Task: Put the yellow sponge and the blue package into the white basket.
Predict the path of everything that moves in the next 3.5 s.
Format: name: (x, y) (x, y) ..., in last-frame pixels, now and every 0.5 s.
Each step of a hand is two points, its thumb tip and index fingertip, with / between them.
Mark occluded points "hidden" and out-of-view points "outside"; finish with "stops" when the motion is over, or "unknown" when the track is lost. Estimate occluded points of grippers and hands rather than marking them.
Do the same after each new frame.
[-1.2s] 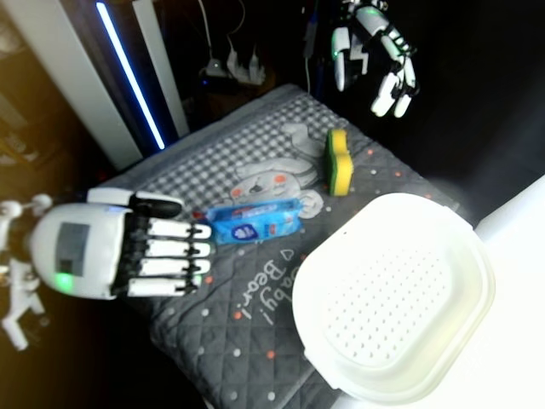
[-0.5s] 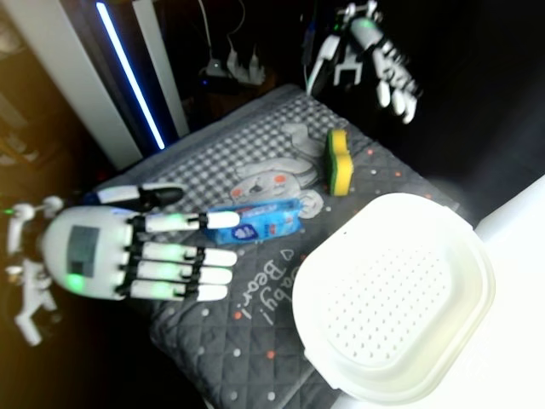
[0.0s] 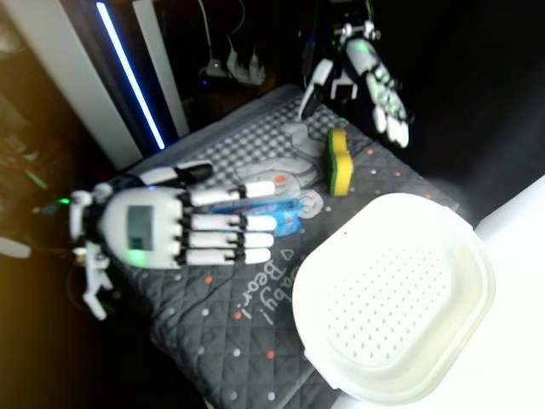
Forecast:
yellow and green sponge: (339, 162) (337, 161) (333, 160) (365, 173) (423, 197) (452, 237) (435, 300) (448, 320)
blue package: (250, 222) (251, 221) (251, 218) (280, 232) (331, 257) (368, 278) (383, 290) (370, 317)
left robot hand: (212, 170)/(275, 187) (231, 198)/(290, 205) (237, 210)/(281, 205) (276, 220)/(313, 211) (336, 235)/(374, 225) (371, 246)/(416, 244) (368, 251)/(428, 269) (308, 167)/(400, 183)
right robot hand: (301, 119)/(381, 131) (315, 143)/(347, 162) (322, 151)/(333, 162) (348, 165)/(364, 173) (396, 187)/(424, 198) (421, 212)/(450, 224) (410, 239)/(425, 253) (362, 160)/(371, 164)

